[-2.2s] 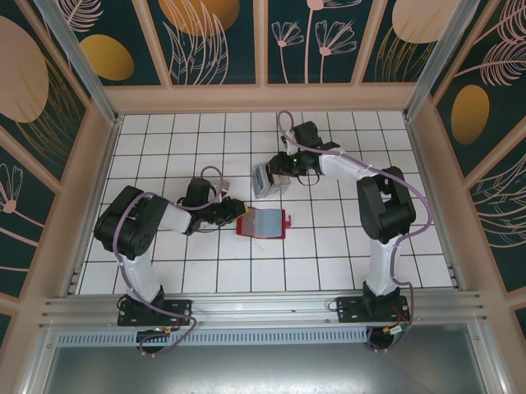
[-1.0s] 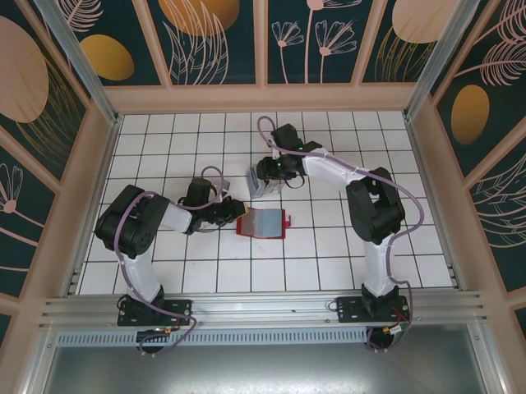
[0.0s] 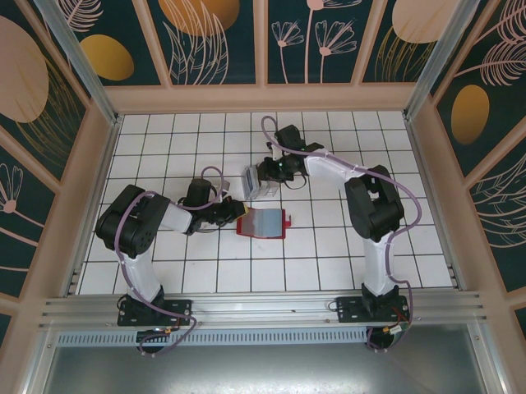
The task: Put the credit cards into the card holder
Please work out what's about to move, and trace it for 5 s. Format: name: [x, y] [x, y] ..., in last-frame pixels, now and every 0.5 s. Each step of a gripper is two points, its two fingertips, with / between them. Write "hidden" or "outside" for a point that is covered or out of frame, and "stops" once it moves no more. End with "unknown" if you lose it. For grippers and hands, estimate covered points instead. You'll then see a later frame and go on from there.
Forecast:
clear plastic card box: [261, 181] [261, 181] [261, 181] [261, 181] [260, 182] [259, 182] [256, 182] [253, 182] [251, 181] stops
blue credit card: [253, 180] [253, 180] [253, 180] [252, 180] [251, 180] [251, 180] [247, 180] [246, 180] [245, 178] [250, 176] [263, 183]
robot's right gripper: [260, 177]/[265, 177] [261, 172]/[266, 173] [263, 172]/[264, 172] [259, 172]/[268, 173] [257, 172]/[270, 173] [256, 171]/[270, 171] [249, 177]/[263, 176] [245, 178]/[259, 177] [247, 174]/[255, 174] [252, 174]/[253, 174] [269, 175]/[269, 175]

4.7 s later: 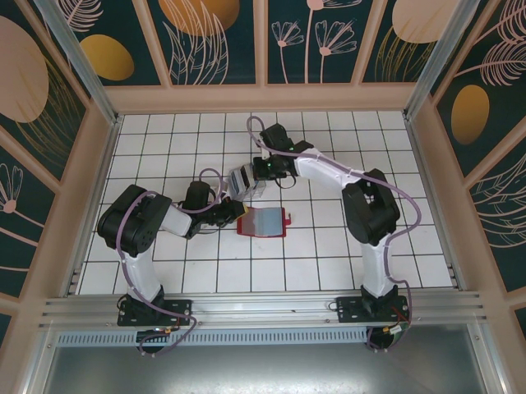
blue credit card: [251, 175] [269, 201] [268, 223] [265, 224] [266, 223] [263, 222] [260, 219] [256, 217] [252, 217] [248, 216] [244, 216]
robot's right gripper: [256, 174]/[257, 174] [276, 191]/[277, 191] [273, 222]/[273, 222] [275, 221]/[275, 221] [274, 224]/[274, 224] [269, 220]/[269, 220] [265, 218]/[265, 218] [262, 219]/[262, 219] [254, 216]/[257, 220] [249, 215]/[254, 218] [245, 213]/[253, 215]

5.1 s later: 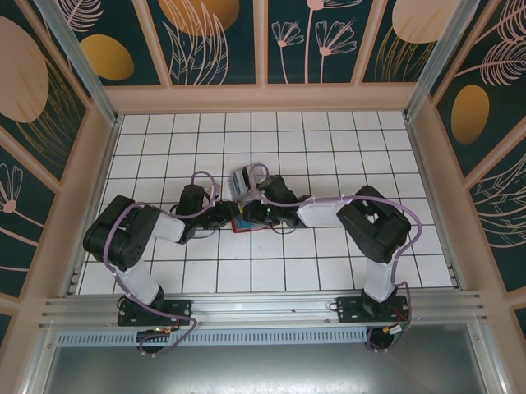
red card holder: [256, 216] [255, 216] [254, 217] [254, 216] [253, 217] [251, 220] [248, 223] stops
blue credit card: [244, 217] [243, 217] [242, 218] [242, 217] [242, 218] [239, 222] [237, 225] stops
robot's left gripper: [238, 214]/[242, 211] [234, 213]/[241, 207] [232, 213]/[237, 209] stops
robot's right gripper: [245, 215]/[252, 216] [244, 213]/[252, 213] [239, 215]/[249, 214] [239, 212]/[250, 210] [240, 217]/[250, 215] [239, 221]/[247, 219] [237, 226]/[245, 223] [235, 228]/[242, 224] [232, 229]/[239, 225] [249, 219]/[260, 216] [252, 225]/[263, 223]

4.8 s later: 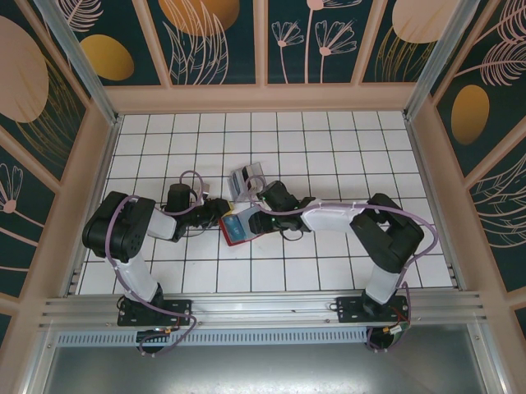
clear plastic card box: [247, 182] [247, 182] [247, 182] [247, 182] [247, 182] [247, 183] [247, 183] [245, 185] [240, 186] [236, 186] [233, 186]
blue credit card with stripe: hidden hidden hidden hidden hidden hidden hidden [236, 185] [231, 185] [227, 185] [225, 185]
robot's right gripper: [253, 225]/[265, 223] [253, 225]/[261, 223] [249, 227]/[256, 225] [238, 226]/[246, 225] [226, 239]/[233, 237] [242, 192]/[253, 190] [241, 172]/[259, 171] [237, 177]/[254, 175] [232, 180]/[246, 179] [233, 178]/[246, 179] [230, 174]/[246, 177]

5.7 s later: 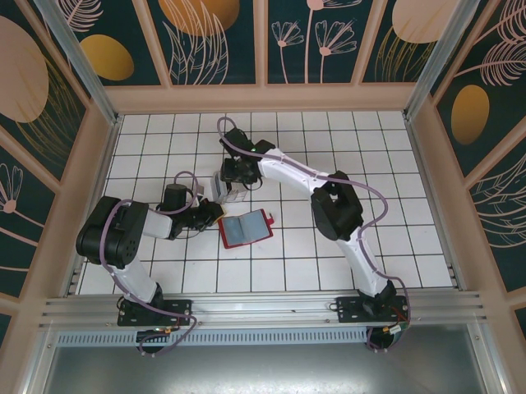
blue credit card with stripe: [222, 184] [222, 184] [220, 184] [219, 184] [219, 184] [219, 183] [220, 182] [228, 179] [233, 179] [237, 180] [241, 182]
robot's right gripper: [227, 177]/[240, 178] [225, 181]/[238, 181] [221, 184]/[231, 184] [222, 185]/[230, 185] [223, 184]/[228, 185] [225, 184]/[229, 185] [224, 182]/[230, 183] [229, 184]/[230, 184] [239, 183]/[239, 183] [241, 183]/[241, 183] [246, 181]/[247, 181]

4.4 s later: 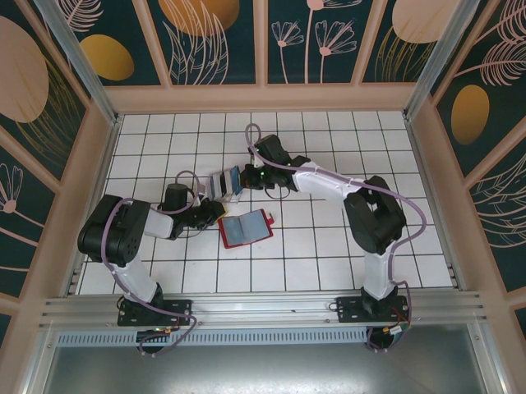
blue credit card with stripe: [237, 180] [238, 179] [250, 197] [254, 218] [252, 227] [249, 227] [244, 228] [238, 230] [236, 230] [234, 232] [233, 233]
robot's right gripper: [242, 182]/[242, 182] [244, 181]/[244, 181] [259, 192]/[259, 192] [259, 223]/[259, 223] [260, 229]/[260, 229] [257, 229]/[257, 229] [254, 227]/[255, 227] [245, 230]/[248, 231] [248, 231]/[248, 231] [239, 233]/[242, 234] [234, 232]/[239, 233]

